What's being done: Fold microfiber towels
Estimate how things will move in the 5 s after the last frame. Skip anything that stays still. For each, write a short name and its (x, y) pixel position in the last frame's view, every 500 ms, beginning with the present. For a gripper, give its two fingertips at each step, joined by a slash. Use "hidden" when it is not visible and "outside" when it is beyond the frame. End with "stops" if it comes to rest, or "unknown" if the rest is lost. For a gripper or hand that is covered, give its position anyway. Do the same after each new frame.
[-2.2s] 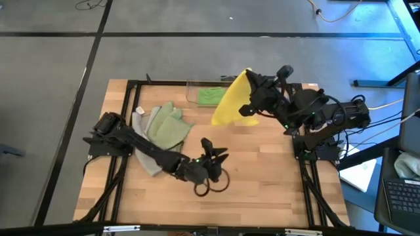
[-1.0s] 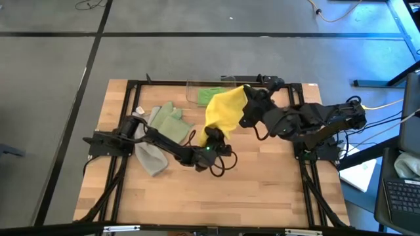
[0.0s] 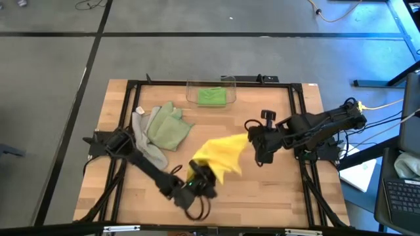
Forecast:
yellow microfiber towel: (219, 156) (223, 165) (228, 171) (232, 166) (233, 161) (235, 154) (235, 152) (236, 155) (240, 163) (244, 171) (245, 172)
robot's left gripper: (219, 163)/(222, 167) (221, 180)/(222, 185) (224, 190)/(223, 195) (219, 193)/(218, 198) (220, 185)/(219, 190) (221, 182)/(220, 187) (221, 180)/(221, 185) (221, 170)/(221, 175) (222, 164)/(223, 169) (235, 166)/(235, 171) (247, 176)/(246, 182)
robot's right gripper: (254, 136)/(254, 136) (253, 153)/(253, 153) (257, 144)/(257, 144) (258, 122)/(258, 122) (251, 116)/(252, 115) (253, 115)/(254, 113) (246, 123)/(251, 110) (253, 173)/(252, 160) (251, 177)/(251, 168) (262, 197)/(260, 188) (267, 199)/(264, 190)

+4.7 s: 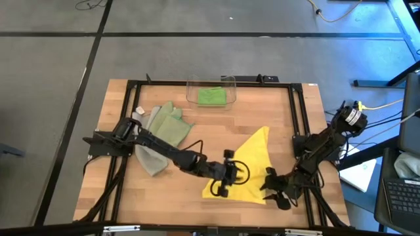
robot's left gripper: (244, 174)/(243, 179) (253, 178)/(251, 183) (264, 172)/(262, 177) (253, 161)/(252, 165) (245, 157)/(244, 162) (243, 163)/(242, 168) (243, 163)/(241, 168) (246, 161)/(245, 165) (256, 162)/(255, 167) (256, 161)/(256, 166) (254, 154)/(254, 161)
robot's right gripper: (264, 198)/(261, 189) (273, 196)/(271, 187) (286, 177)/(286, 167) (278, 176)/(281, 168) (272, 173)/(275, 167) (268, 173)/(271, 169) (270, 171)/(270, 169) (264, 166)/(264, 166) (260, 155)/(260, 155) (257, 151)/(257, 151) (256, 151)/(256, 151)

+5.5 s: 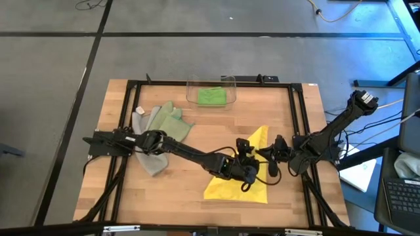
yellow microfiber towel: (245, 172) (245, 172) (244, 171) (242, 169) (240, 164) (236, 162) (232, 163) (232, 163) (232, 163) (232, 162) (233, 159)
robot's left gripper: (254, 148)/(254, 155) (251, 148)/(251, 153) (250, 150)/(250, 150) (243, 139)/(243, 139) (232, 126)/(232, 126) (224, 123)/(224, 123) (214, 118)/(215, 120) (211, 122)/(211, 124) (216, 145)/(216, 147) (214, 157)/(215, 159) (213, 166)/(214, 168)
robot's right gripper: (256, 152)/(256, 151) (256, 152)/(256, 151) (255, 155)/(256, 153) (259, 173)/(258, 168) (260, 178)/(259, 173) (257, 182)/(256, 176) (258, 184)/(257, 179) (255, 181)/(254, 176) (252, 153)/(253, 149) (247, 144)/(247, 140) (251, 132)/(252, 129)

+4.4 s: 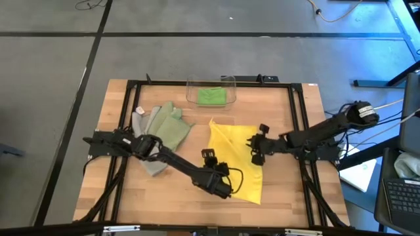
robot's left gripper: (215, 157)/(216, 160) (212, 163)/(213, 165) (211, 164)/(212, 166) (213, 144)/(214, 147) (214, 130)/(215, 132) (206, 116)/(207, 119) (202, 118)/(203, 120) (202, 116)/(203, 119) (202, 116)/(203, 118) (205, 117)/(205, 120) (206, 116)/(206, 119)
robot's right gripper: (246, 144)/(247, 140) (251, 134)/(252, 131) (249, 136)/(250, 132) (245, 137)/(245, 133) (254, 128)/(255, 123) (253, 124)/(255, 118) (256, 116)/(258, 112) (253, 123)/(256, 118) (255, 129)/(256, 125) (254, 125)/(254, 124) (254, 122)/(254, 122)

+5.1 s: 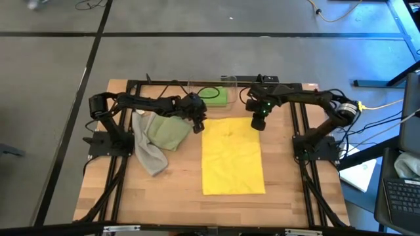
robot's left gripper: (206, 116)/(207, 118) (209, 115)/(209, 117) (223, 122)/(223, 128) (236, 127)/(234, 135) (239, 128)/(237, 136) (225, 124)/(224, 132) (214, 120)/(213, 128) (209, 120)/(209, 127) (207, 121)/(207, 123) (208, 121)/(208, 122) (216, 118)/(216, 125)
robot's right gripper: (254, 121)/(254, 120) (251, 130)/(251, 130) (249, 136)/(249, 136) (248, 136)/(248, 136) (249, 138)/(249, 137) (252, 138)/(251, 138) stops

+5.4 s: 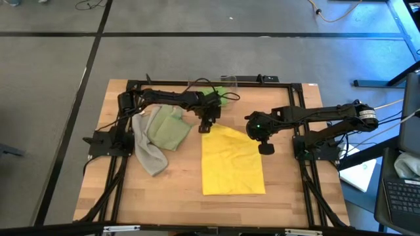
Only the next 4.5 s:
yellow microfiber towel: (232, 161) (232, 161) (232, 161) (232, 161) (231, 159) (232, 162) (232, 168) (233, 174) stops
robot's left gripper: (213, 117)/(212, 124) (210, 118)/(210, 125) (209, 120)/(208, 126) (208, 122)/(207, 124) (207, 119)/(207, 119) (203, 125)/(203, 125) (206, 144)/(206, 144) (209, 166)/(209, 166) (205, 176)/(205, 176) (209, 158)/(209, 158)
robot's right gripper: (253, 139)/(253, 138) (253, 139)/(253, 138) (253, 139)/(253, 139) (253, 139)/(253, 138) (254, 138)/(254, 138) (258, 141)/(258, 141) (262, 156)/(262, 156) (265, 181)/(265, 181) (265, 184)/(265, 184) (261, 165)/(261, 164)

